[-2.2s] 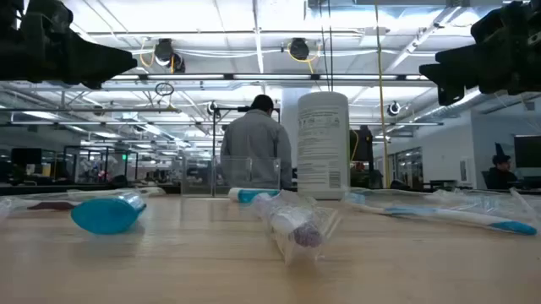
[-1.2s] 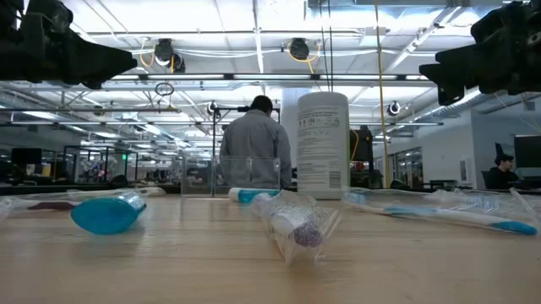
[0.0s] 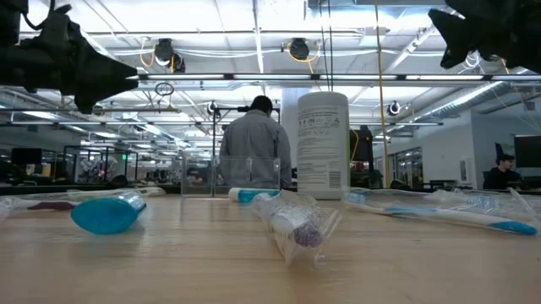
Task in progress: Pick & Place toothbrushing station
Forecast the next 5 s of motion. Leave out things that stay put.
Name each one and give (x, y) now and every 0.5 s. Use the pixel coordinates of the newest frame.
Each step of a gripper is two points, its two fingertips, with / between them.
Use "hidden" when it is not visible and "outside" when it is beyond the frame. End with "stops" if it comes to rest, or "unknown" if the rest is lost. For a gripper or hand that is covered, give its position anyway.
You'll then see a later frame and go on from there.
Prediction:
wrapped green and white toothbrush: (118, 193) (118, 193) (118, 193) (118, 193) (118, 193) (118, 193) (118, 193) (129, 173) (143, 148) (158, 123) (194, 83)
robot's left gripper: (139, 83)/(137, 72) (146, 48)/(149, 41) (160, 103)/(167, 101) (142, 135)/(152, 134) (145, 173)/(156, 172) (142, 187)/(153, 187) (140, 198)/(151, 198) (145, 198)/(148, 198) (150, 184)/(150, 184) (187, 113)/(188, 113) (217, 58)/(217, 58)
robot's right gripper: (440, 16)/(426, 29) outside/(398, 4) (346, 56)/(350, 62) (344, 69)/(349, 75) stops

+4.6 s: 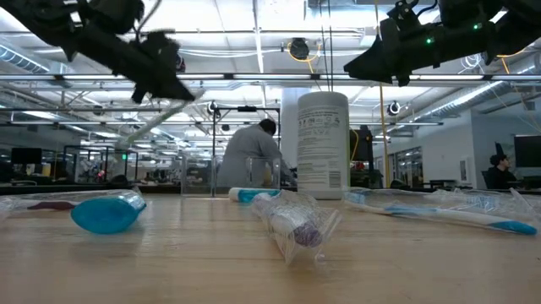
wrapped green and white toothbrush: (161, 118) (201, 89) (218, 121) (211, 148) (207, 151) (196, 149) (186, 147) stops
robot's left gripper: (198, 93)/(198, 93) (223, 66)/(223, 66) (240, 97)/(240, 97) (226, 113)/(229, 113) (214, 114)/(222, 115) (185, 87)/(197, 89) (166, 55)/(178, 56) (174, 49)/(186, 49) (223, 59)/(231, 50) (233, 58)/(239, 41) (166, 104)/(178, 86)
robot's right gripper: (344, 68)/(349, 73) (344, 67)/(349, 73) (344, 67)/(349, 73) (344, 67)/(349, 73) (344, 68)/(349, 73) (344, 67)/(349, 73) (344, 68)/(349, 73) (344, 66)/(349, 71) (345, 81)/(349, 89) (331, 73)/(330, 87) (339, 87)/(335, 103)

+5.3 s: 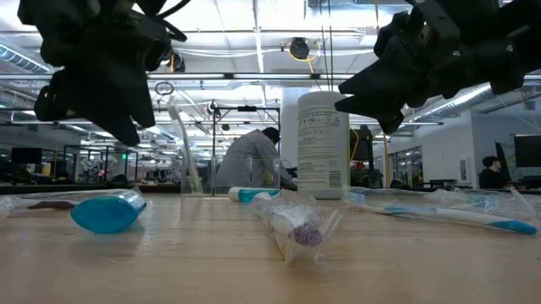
small blue mouthwash bottle: (111, 212) (111, 212) (121, 210) (134, 209) (136, 208) (135, 208) (135, 208) (134, 207) (129, 205) (155, 185) (203, 153)
robot's left gripper: (137, 143)/(149, 127) (123, 162)/(145, 147) (121, 203)/(146, 190) (153, 196)/(175, 184) (164, 195)/(184, 182) (168, 193)/(182, 183) (169, 222)/(183, 215) (152, 235)/(158, 230) (153, 232)/(156, 230) (196, 146)/(201, 140) (236, 79)/(245, 76)
robot's right gripper: (339, 90)/(336, 105) (334, 93)/(333, 107) (327, 104)/(328, 114) (327, 104)/(328, 114) (327, 104)/(328, 114) (327, 104)/(328, 114) (331, 117)/(333, 127) stops

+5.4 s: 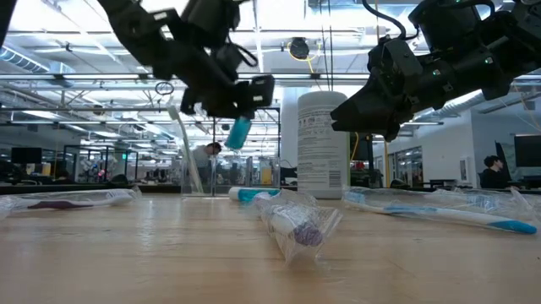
small blue mouthwash bottle: (241, 127) (234, 140) (234, 144) (232, 149) (233, 151) (235, 163) (238, 165) (238, 169) stops
robot's left gripper: (245, 117)/(255, 116) (237, 124)/(246, 125) (233, 133)/(243, 133) (234, 134)/(244, 134) (234, 141)/(244, 141) (236, 147)/(246, 147) (241, 150)/(251, 150) (239, 146)/(257, 146) (256, 116)/(272, 115) (253, 126)/(264, 126) (245, 148)/(256, 149)

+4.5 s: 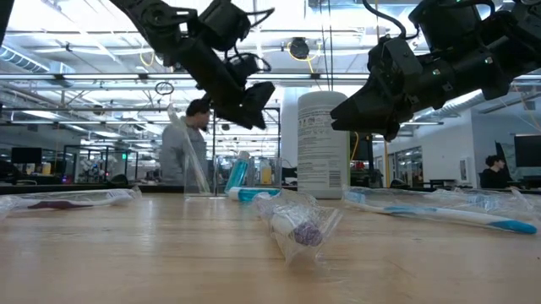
small blue mouthwash bottle: (238, 173) (238, 173) (238, 173) (237, 173) (235, 173) (237, 167) (240, 161) (241, 158) (239, 167) (244, 170) (247, 170)
robot's left gripper: (253, 126)/(264, 126) (245, 148)/(256, 149) (244, 154)/(255, 154) (242, 156)/(253, 156) (243, 156)/(251, 156) (243, 154)/(250, 155) (248, 144)/(255, 144) (245, 134)/(252, 134) (246, 142)/(253, 141) (249, 147)/(256, 147) (253, 151)/(261, 151)

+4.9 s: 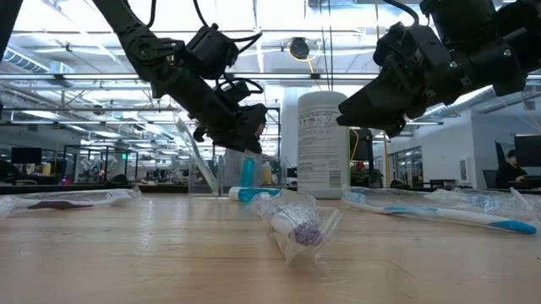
wrapped pale toothbrush: (467, 198) (467, 198) (467, 198) (467, 198) (467, 198) (467, 198) (467, 198) (467, 198) (466, 198) (456, 188) (434, 159)
robot's left gripper: (253, 151)/(261, 150) (255, 146)/(262, 146) (244, 89)/(251, 84) (192, 85)/(196, 77) (187, 77)/(189, 68) (188, 75)/(190, 67) (190, 73)/(192, 65) (191, 72)/(194, 65) (191, 72)/(194, 65) (191, 72)/(194, 65) (188, 75)/(191, 68)
robot's right gripper: (339, 111)/(338, 122) (339, 111)/(338, 122) (339, 110)/(337, 121) (339, 99)/(337, 111) (374, 135)/(384, 139) (406, 153)/(427, 156) (432, 182)/(455, 183) (446, 201)/(467, 201) (460, 206)/(463, 206) (434, 187)/(436, 187) (406, 154)/(407, 155)

